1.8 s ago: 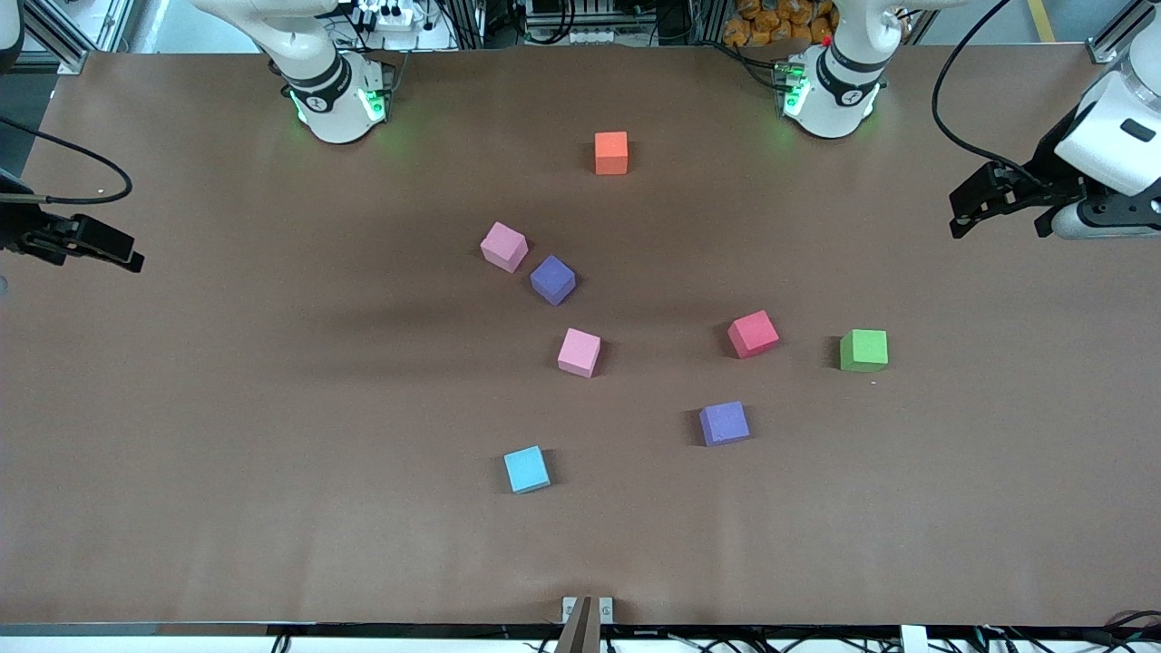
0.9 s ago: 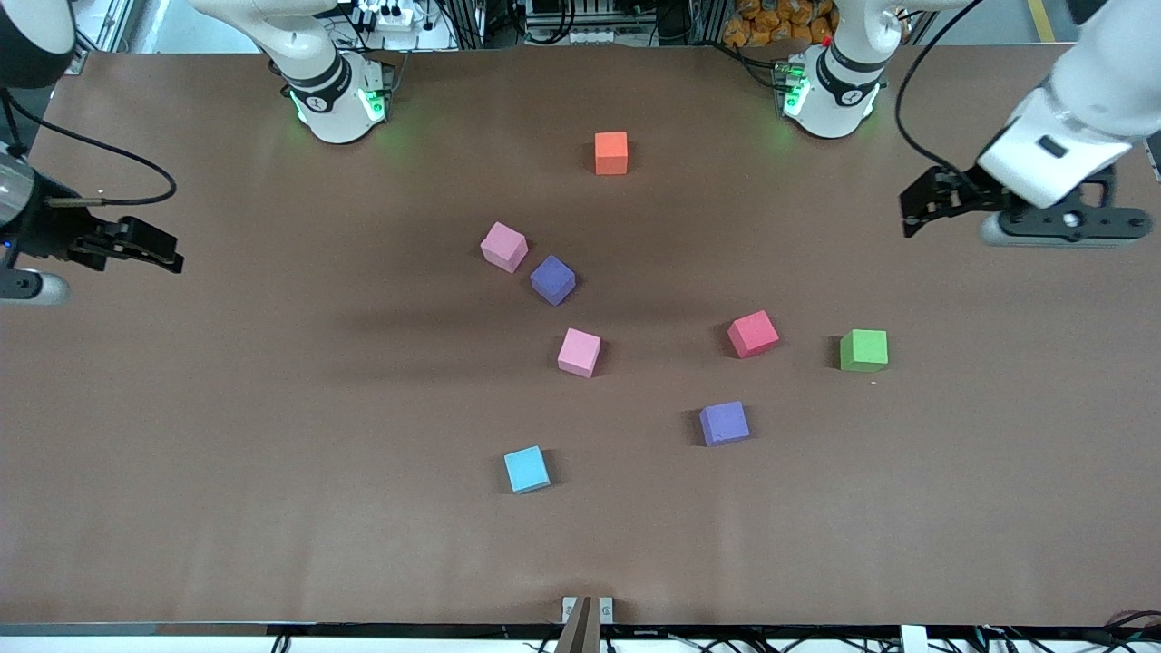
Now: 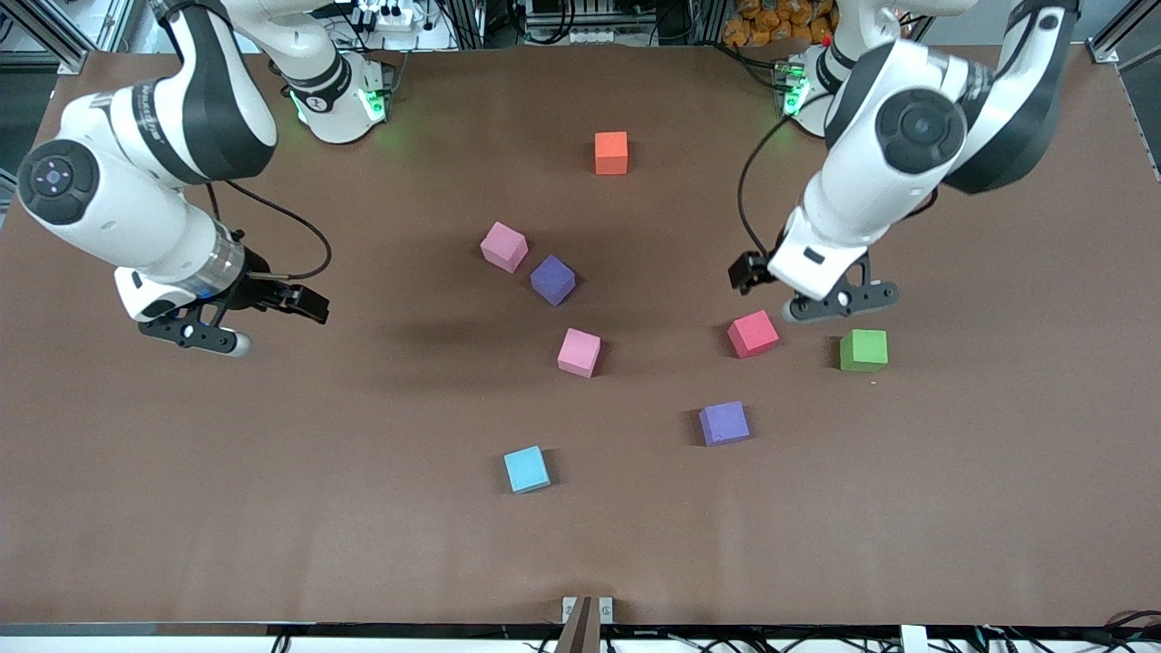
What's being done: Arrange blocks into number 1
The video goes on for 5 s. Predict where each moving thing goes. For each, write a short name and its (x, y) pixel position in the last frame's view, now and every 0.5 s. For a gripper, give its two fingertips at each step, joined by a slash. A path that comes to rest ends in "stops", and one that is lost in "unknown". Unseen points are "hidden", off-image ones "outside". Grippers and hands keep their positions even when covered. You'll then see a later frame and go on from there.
robot's left gripper: (743, 288)/(803, 278) (743, 329)/(795, 318) (746, 329)/(794, 317) (744, 341)/(789, 325) (740, 348)/(784, 332) (739, 347)/(769, 337) (692, 327)/(720, 318) (617, 267)/(646, 261) (597, 223)/(626, 220) (588, 205)/(616, 203) (596, 201)/(624, 200)
robot's right gripper: (267, 306)/(322, 317) (326, 283)/(371, 306) (413, 258)/(458, 277) (462, 262)/(504, 281) (472, 253)/(513, 271) (474, 248)/(513, 265) (483, 248)/(517, 262) (488, 244)/(521, 257) (487, 246)/(514, 256) stops

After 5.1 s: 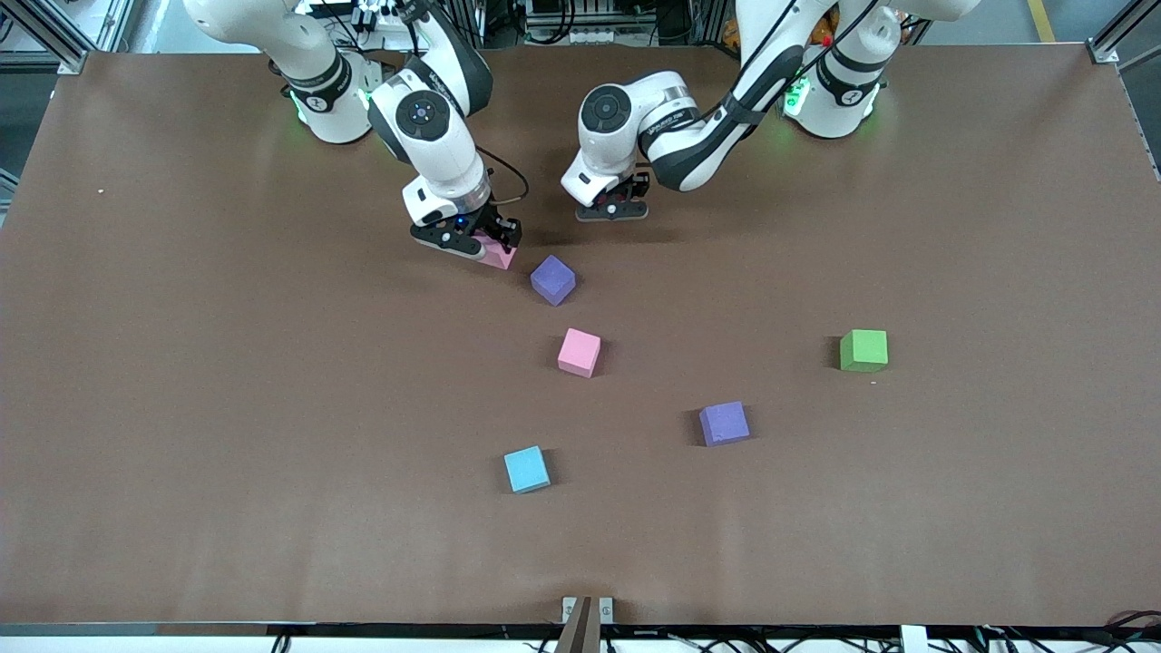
pink block: (493, 247) (495, 247) (497, 245) (498, 244) (499, 243) (499, 243) (499, 243) (501, 242) (522, 230) (551, 219) (589, 225)
robot's left gripper: (596, 201)/(624, 199) (594, 194)/(622, 193) (593, 189)/(620, 189) (593, 189)/(621, 189) (593, 188)/(621, 188) (594, 186)/(621, 186) (592, 185)/(625, 185) (583, 193)/(626, 192) (607, 246)/(655, 238) (680, 328)/(731, 316) (690, 365)/(744, 355)
robot's right gripper: (479, 242)/(507, 250) (480, 241)/(508, 249) (482, 238)/(511, 246) (484, 238)/(512, 245) (484, 237)/(513, 245) (484, 237)/(513, 245) (484, 237)/(513, 245) (484, 237)/(513, 245) (488, 235)/(517, 241) (538, 218)/(569, 218) (577, 226)/(607, 226)

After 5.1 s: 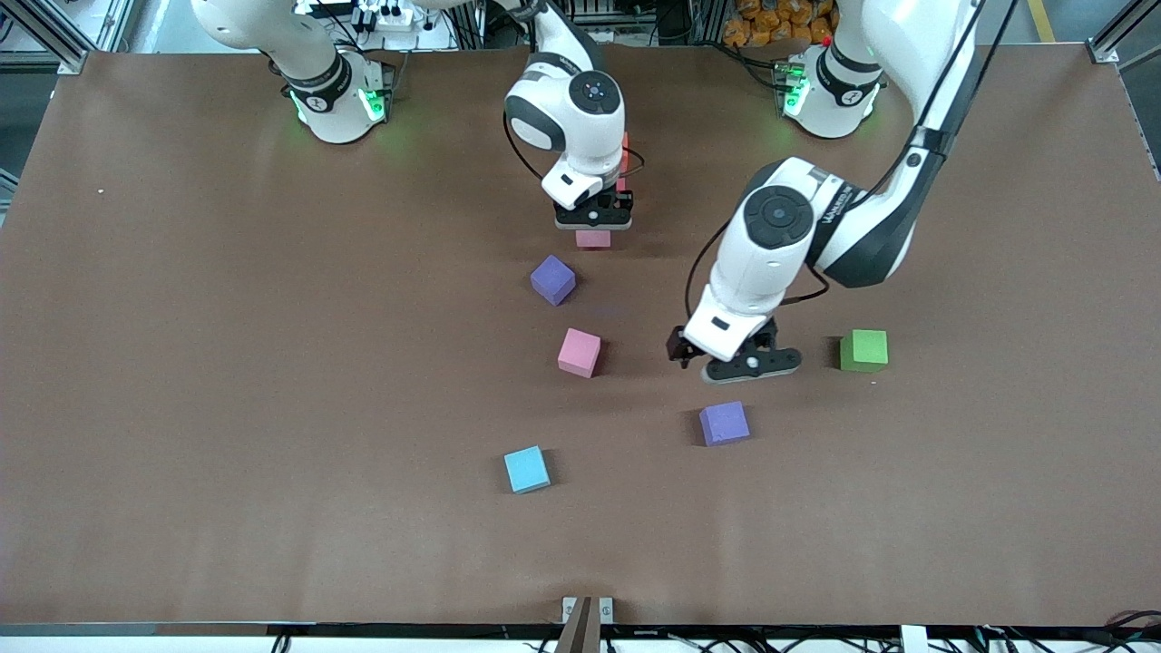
pink block: (593, 227) (606, 216) hidden (611, 207) stops
robot's left gripper: (682, 364)/(736, 356) (614, 364)/(668, 365) (567, 363)/(617, 372) (555, 356)/(604, 366) (554, 353)/(602, 363) (558, 353)/(601, 362) (565, 360)/(595, 363) (627, 341)/(656, 338) (615, 299)/(641, 293) (613, 286)/(639, 280) (604, 264)/(630, 259)
robot's right gripper: (578, 227)/(608, 227) (591, 214)/(620, 214) (595, 207)/(626, 206) (590, 203)/(633, 202) (578, 195)/(622, 194) (551, 193)/(596, 195) (536, 204)/(579, 214) (532, 224)/(573, 241) (515, 261)/(552, 284) (493, 256)/(528, 280) (476, 259)/(511, 286)

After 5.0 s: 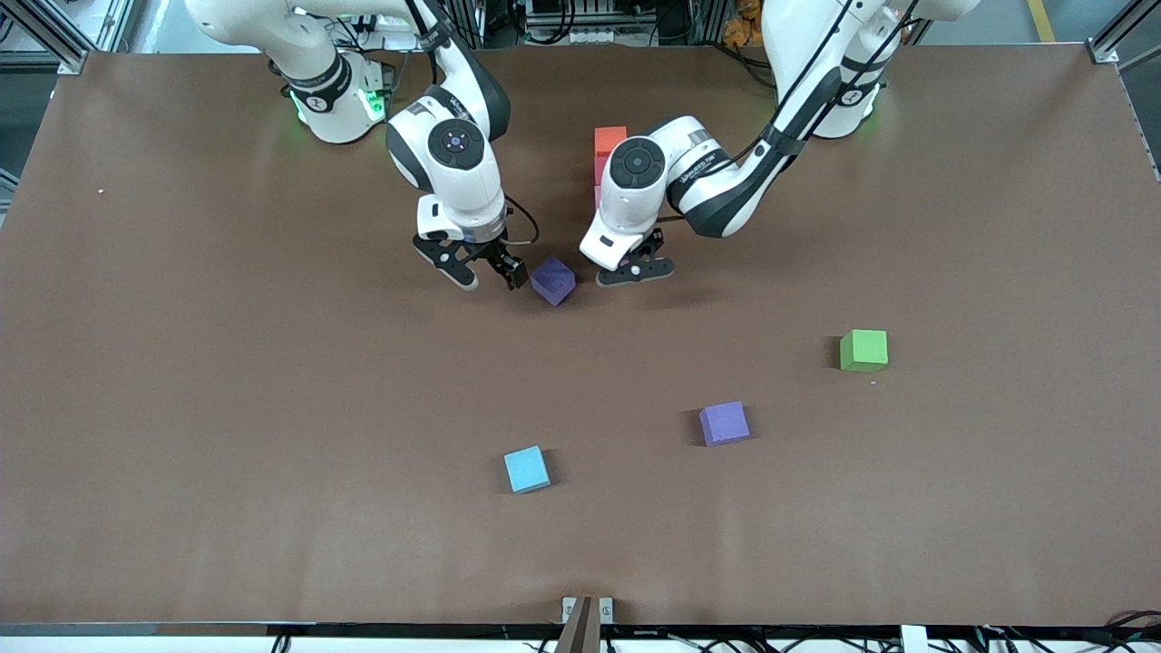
robot's left gripper: (604, 265)/(631, 260) (602, 262)/(629, 259) (595, 251)/(622, 249) (598, 247)/(624, 246) (597, 242)/(623, 242) (595, 242)/(626, 241) (582, 247)/(627, 246) (619, 265)/(671, 258) (695, 313)/(751, 301) (796, 343)/(857, 330) (914, 332)/(982, 320)
robot's right gripper: (477, 259)/(511, 286) (471, 263)/(504, 291) (470, 263)/(502, 291) (469, 263)/(502, 291) (470, 263)/(502, 291) (470, 263)/(502, 291) (474, 266)/(506, 293) (487, 276)/(518, 301) (519, 276)/(551, 300) (528, 277)/(560, 300) (549, 276)/(573, 289)

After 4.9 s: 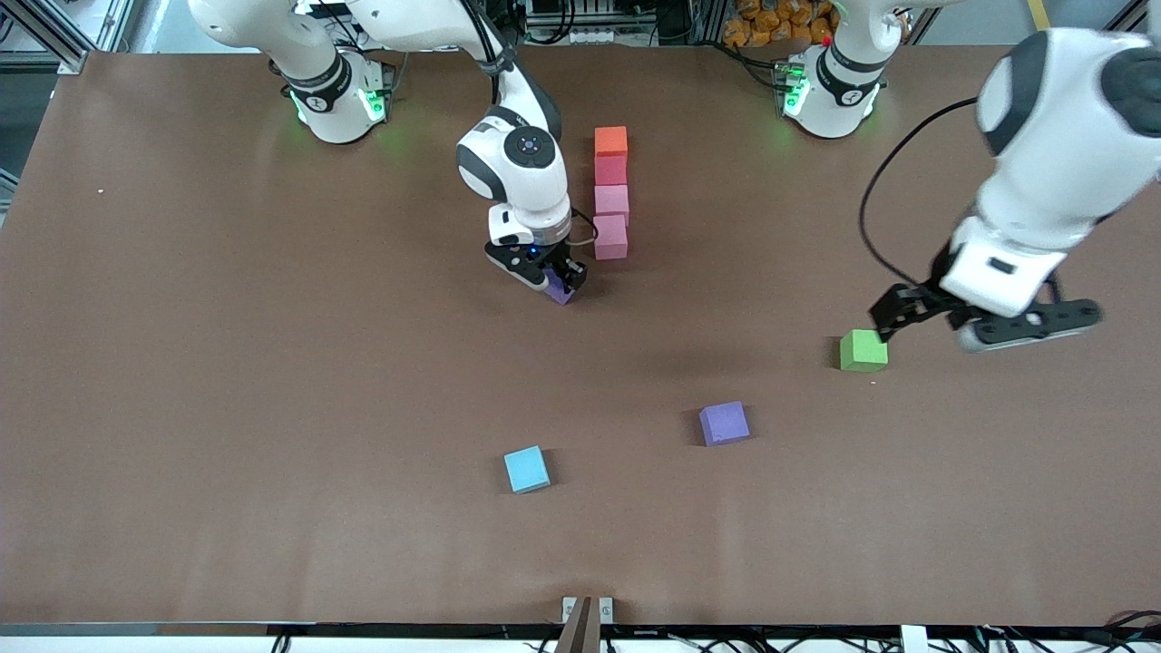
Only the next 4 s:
dark purple block: (559, 279) (574, 278) (589, 277) (604, 275) (614, 268) stops
robot's left gripper: (880, 339)/(945, 326) (962, 317)/(1032, 304) (975, 306)/(1046, 291) (968, 304)/(1039, 290) (963, 303)/(1034, 290) (954, 303)/(1024, 290) (952, 302)/(1023, 290) (946, 291)/(1021, 284) (959, 272)/(1038, 268)
robot's right gripper: (545, 276)/(568, 291) (554, 282)/(581, 290) (580, 279)/(609, 281) (589, 276)/(618, 277) (601, 267)/(632, 268) (592, 263)/(639, 264) (488, 289)/(537, 301) (305, 312)/(363, 326) (157, 295)/(223, 314)

